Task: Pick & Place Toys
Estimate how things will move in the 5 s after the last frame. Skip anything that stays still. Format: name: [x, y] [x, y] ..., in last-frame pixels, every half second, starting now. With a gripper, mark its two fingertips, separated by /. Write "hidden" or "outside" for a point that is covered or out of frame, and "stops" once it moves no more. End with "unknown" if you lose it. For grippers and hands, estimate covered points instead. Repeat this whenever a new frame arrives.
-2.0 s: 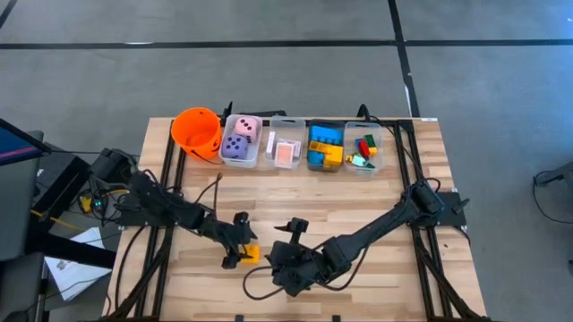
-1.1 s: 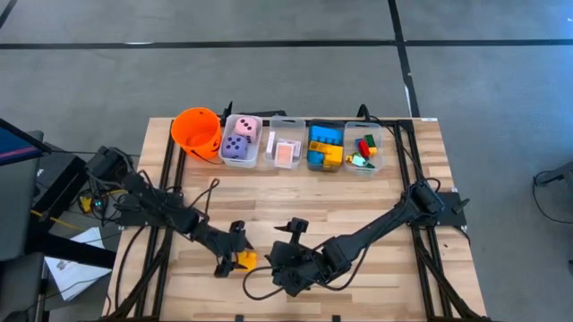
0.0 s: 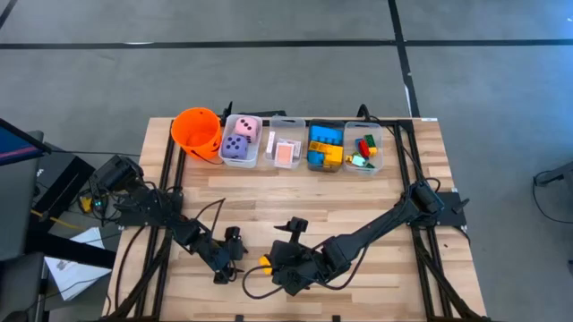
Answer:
yellow toy block: [269, 265] hidden hidden hidden hidden hidden hidden hidden [239, 215] stops
robot's left gripper: [247, 253]/[244, 271] [248, 255]/[247, 262] [250, 258]/[249, 263] [250, 258]/[249, 263] [250, 258]/[250, 263] [250, 258]/[249, 263] [250, 258]/[249, 263] [250, 258]/[249, 263] [245, 254]/[244, 260] [217, 219]/[217, 224] [216, 215]/[217, 227]
robot's right gripper: [266, 253]/[275, 227] [266, 253]/[276, 227] [276, 268]/[279, 243] [281, 272]/[284, 246] [283, 276]/[283, 251] [282, 276]/[282, 251] [278, 275]/[278, 252] [276, 261]/[277, 256] [274, 254]/[274, 247] [249, 237]/[251, 220] [248, 226]/[247, 208]

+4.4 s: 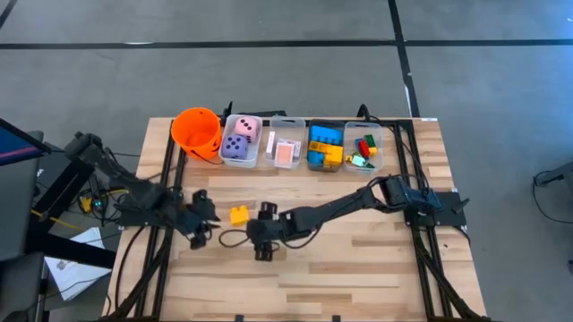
yellow toy block: [239, 215] [239, 215] [239, 215] [239, 216] [239, 216] [243, 211] [252, 201] [271, 185] [318, 151] hidden [318, 158]
robot's right gripper: [252, 240]/[255, 224] [247, 228]/[245, 210] [246, 222]/[242, 202] [243, 225]/[239, 203] [245, 226]/[242, 205] [243, 226]/[242, 208] [243, 228]/[245, 214] [271, 191]/[280, 178] [317, 158]/[330, 151] [315, 154]/[332, 141] [327, 196]/[341, 177]

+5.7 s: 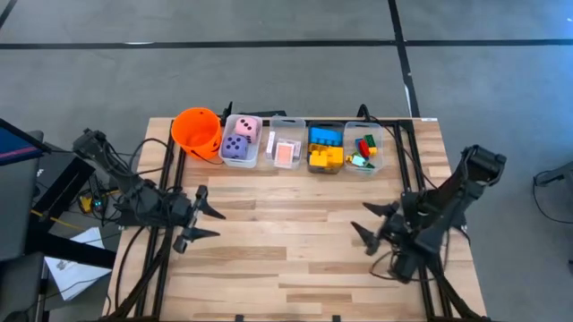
robot's left gripper: [225, 218]/[220, 233] [220, 214]/[214, 227] [221, 216]/[215, 229] [221, 215]/[215, 228] [221, 215]/[215, 228] [223, 217]/[218, 229] [224, 217]/[219, 230] [224, 217]/[219, 230] [217, 198]/[212, 210] [215, 182]/[212, 193] [220, 180]/[219, 192]
robot's right gripper: [354, 224]/[363, 205] [325, 218]/[341, 204] [288, 251]/[286, 228] [319, 257]/[315, 232] [380, 242]/[363, 216] [384, 233]/[369, 209] [380, 231]/[365, 208] [379, 231]/[364, 209] [373, 232]/[361, 211] [370, 225]/[360, 204] [369, 225]/[360, 203]

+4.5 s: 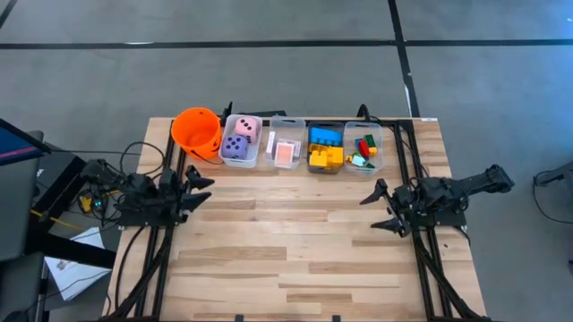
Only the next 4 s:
robot's left gripper: [215, 182]/[212, 193] [220, 180]/[219, 192] [226, 187]/[227, 199] stops

